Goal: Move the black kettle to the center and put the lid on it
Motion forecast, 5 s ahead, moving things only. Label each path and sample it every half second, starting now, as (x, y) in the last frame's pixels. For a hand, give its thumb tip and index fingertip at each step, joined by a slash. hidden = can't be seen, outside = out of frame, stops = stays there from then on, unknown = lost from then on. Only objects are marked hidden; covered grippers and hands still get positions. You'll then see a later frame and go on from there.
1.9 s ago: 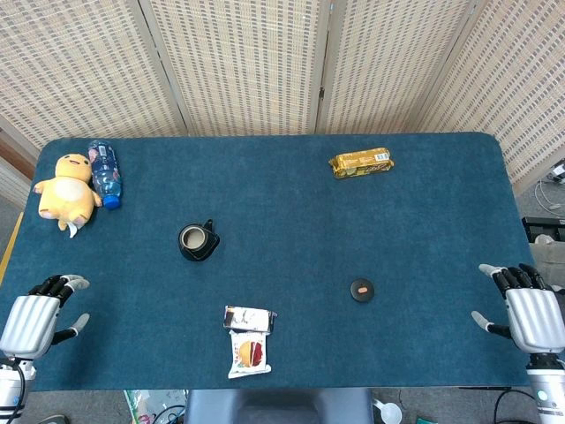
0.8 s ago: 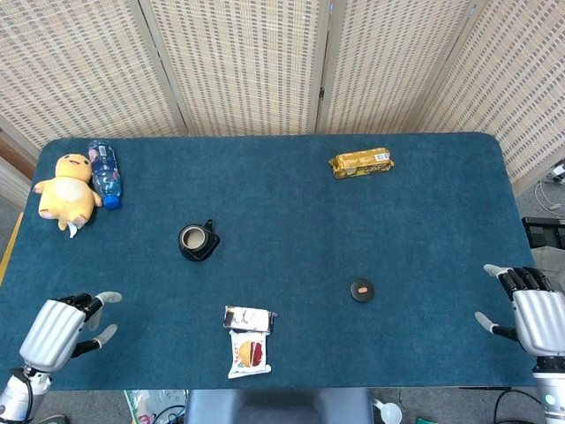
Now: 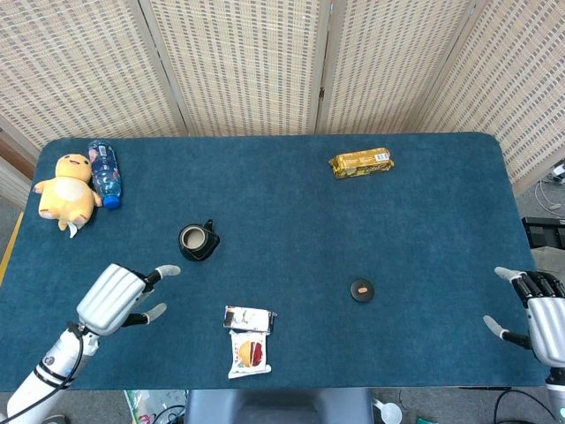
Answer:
black kettle: (198, 241) (198, 241) (198, 241) (198, 241) (198, 241) (198, 241) (198, 241) (198, 241) (198, 242) (195, 246) (191, 251)
left hand: (164, 307)/(178, 270) (189, 291)/(208, 260) (196, 276)/(215, 251) (200, 263)/(217, 245) (197, 263)/(213, 244) (194, 262)/(208, 244) (190, 264)/(201, 246) (190, 265)/(200, 249) (188, 266)/(198, 254) (182, 266)/(189, 257) (173, 264)/(177, 257)
right hand: (486, 318)/(496, 269) (487, 318)/(499, 269) (490, 318)/(502, 269) (492, 319)/(503, 270) (493, 320)/(506, 270) stops

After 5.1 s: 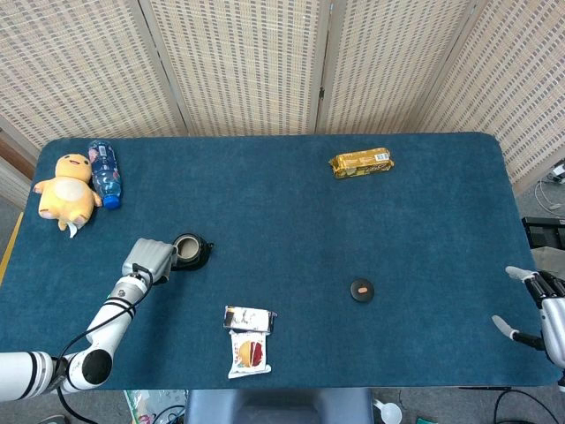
left hand: (171, 263)/(175, 257) (175, 264)/(184, 249) (185, 267)/(200, 252) (184, 269)/(205, 249) (180, 267)/(196, 251) (178, 267)/(188, 254) stops

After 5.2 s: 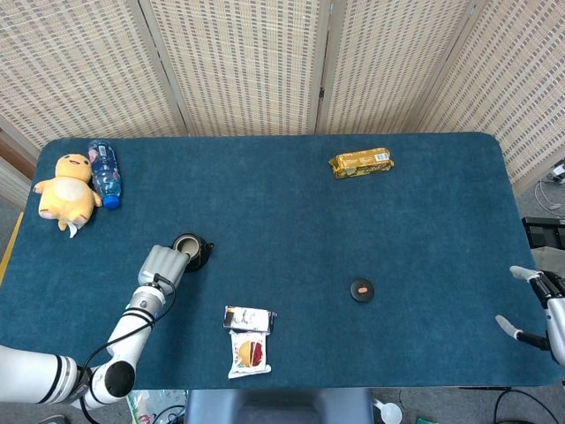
black kettle: (191, 253) (191, 253) (191, 253) (191, 253) (190, 258) (189, 265) (189, 269) (197, 276) (205, 281) (214, 280) (228, 276)
left hand: (181, 265)/(188, 256) (182, 265)/(189, 257) (182, 265)/(189, 258) (183, 266)/(189, 259) (183, 266)/(189, 260) (183, 267)/(190, 261) (183, 267)/(189, 262) (186, 269)/(192, 265) (193, 272)/(199, 267) (205, 271)/(212, 266) (221, 266)/(227, 261)
right hand: (497, 317)/(511, 269) (498, 317)/(512, 269) (497, 317)/(511, 269) (498, 317)/(512, 269) (498, 317)/(513, 268) (499, 317)/(514, 268) (500, 317)/(515, 268) (500, 317)/(515, 268) (501, 317)/(517, 268) (503, 317)/(518, 268) (506, 315)/(523, 266)

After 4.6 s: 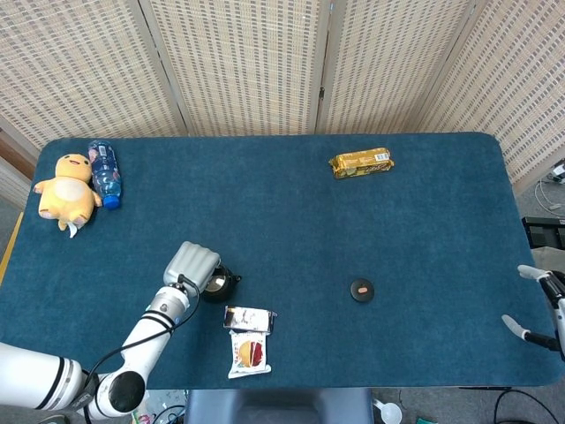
black kettle: (217, 280) (232, 275) (247, 268) (264, 269) (275, 269) (284, 270) (280, 272) (277, 274) (273, 275) stops
left hand: (209, 270)/(215, 266) (225, 264)/(231, 259) (241, 256)/(248, 251) (260, 257)/(267, 252) (270, 259)/(277, 254) (278, 259)/(285, 254) (276, 262)/(283, 257) (273, 264)/(280, 260) (272, 266)/(279, 261) (271, 266)/(279, 261) (272, 265)/(281, 254)
right hand: (503, 317)/(519, 268) (508, 314)/(524, 266) (509, 312)/(526, 262) stops

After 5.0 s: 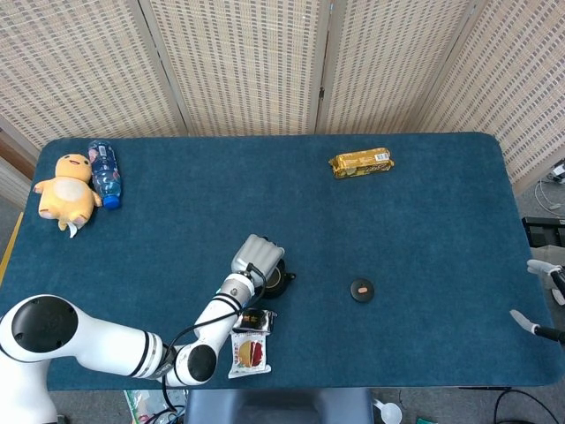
left hand: (272, 265)/(281, 254) (274, 263)/(287, 243) (271, 261)/(289, 233) (251, 261)/(273, 229) (222, 264)/(247, 232) (187, 285)/(213, 255) (163, 304)/(187, 271) (139, 319)/(159, 290) (112, 324)/(124, 311) (89, 318)/(98, 310) (75, 317)/(84, 309)
right hand: (512, 312)/(529, 262) (511, 312)/(528, 262) (509, 312)/(526, 262) (509, 310)/(525, 261) (509, 307)/(527, 259) (508, 305)/(525, 257) (502, 305)/(518, 258) (497, 306)/(511, 259) (491, 305)/(504, 259) (484, 304)/(495, 259) (474, 302)/(483, 261)

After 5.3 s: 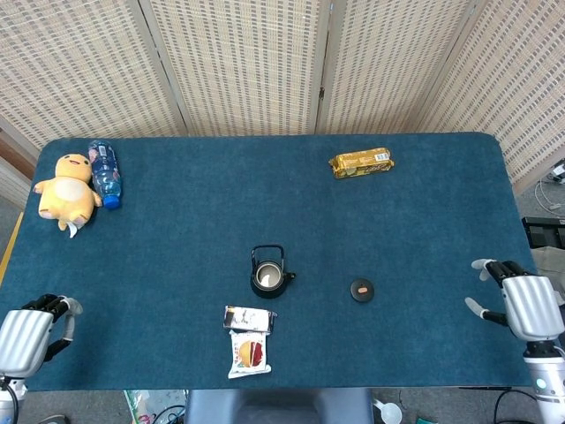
left hand: (71, 318)/(80, 311) (60, 320)/(69, 312) (52, 319)/(62, 312) (49, 318)/(58, 312) (45, 317)/(54, 313) (42, 317)/(50, 313) (34, 320)/(42, 314) stops
right hand: (467, 299)/(473, 264) (438, 294)/(436, 261) (407, 291)/(396, 259) (393, 292)/(375, 262) (384, 296)/(364, 269) (378, 299)/(358, 273) (374, 297)/(355, 273) (371, 297)/(350, 273) stops

